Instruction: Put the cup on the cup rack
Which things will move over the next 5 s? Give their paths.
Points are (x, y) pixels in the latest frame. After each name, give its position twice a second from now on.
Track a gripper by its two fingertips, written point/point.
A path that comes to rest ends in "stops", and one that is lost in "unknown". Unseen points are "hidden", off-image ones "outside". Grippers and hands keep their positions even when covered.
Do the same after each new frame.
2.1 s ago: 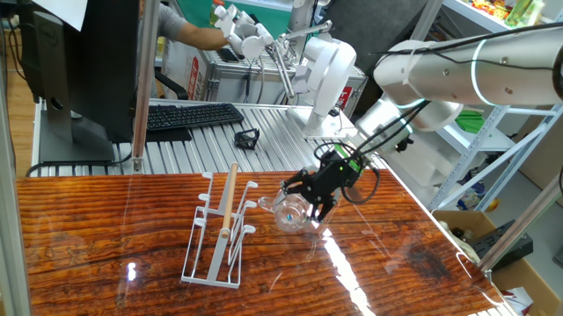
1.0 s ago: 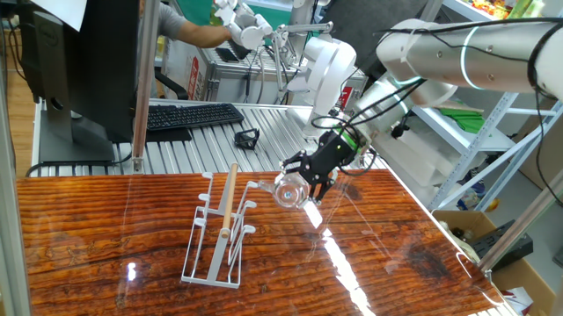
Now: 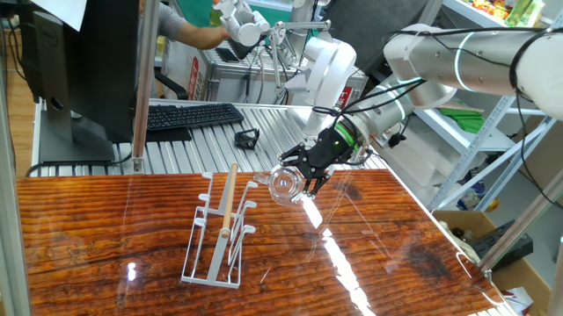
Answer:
gripper: (269, 179)/(287, 201) (269, 179)/(286, 201) (269, 178)/(286, 201) (270, 178)/(285, 201) (270, 178)/(284, 202) (271, 178)/(284, 202) (272, 178)/(283, 202) (273, 177)/(283, 201) (275, 175)/(284, 200) (276, 172)/(285, 196) (274, 168)/(282, 192)

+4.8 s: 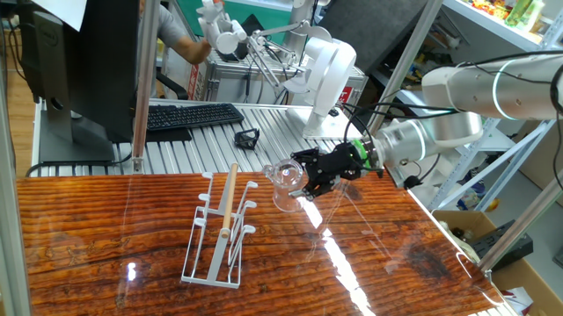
clear cup with handle: (287, 183) (284, 178) (282, 176) (281, 175) (281, 175) (281, 174) (281, 174) (280, 174) (280, 173) (275, 165) (268, 157)
gripper: (275, 171)/(284, 195) (271, 165)/(280, 188) (271, 163)/(278, 186) (271, 163)/(278, 186) (270, 163)/(278, 185) (270, 163)/(279, 187) (269, 162)/(279, 186) (269, 162)/(279, 186) (269, 162)/(279, 186) (263, 153)/(271, 176) (256, 143)/(264, 164)

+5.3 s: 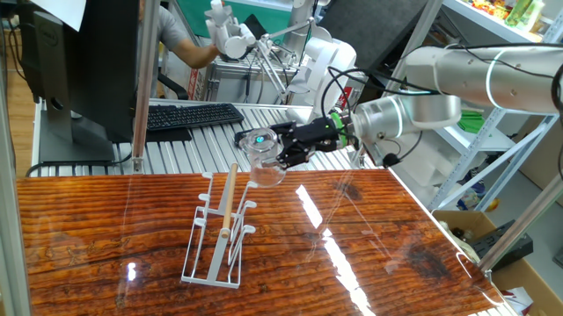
clear cup with handle: (263, 155) (260, 156) (257, 157) (254, 160) (254, 169) (256, 173) (257, 176) (255, 180) (252, 200) stops
gripper: (251, 143)/(258, 164) (248, 145)/(253, 165) (245, 145)/(249, 165) (243, 148)/(247, 168) (243, 156)/(247, 177) (245, 160)/(249, 182) (245, 161)/(250, 183) (245, 161)/(250, 183) (245, 159)/(251, 183) (247, 156)/(254, 185) (247, 155)/(255, 184)

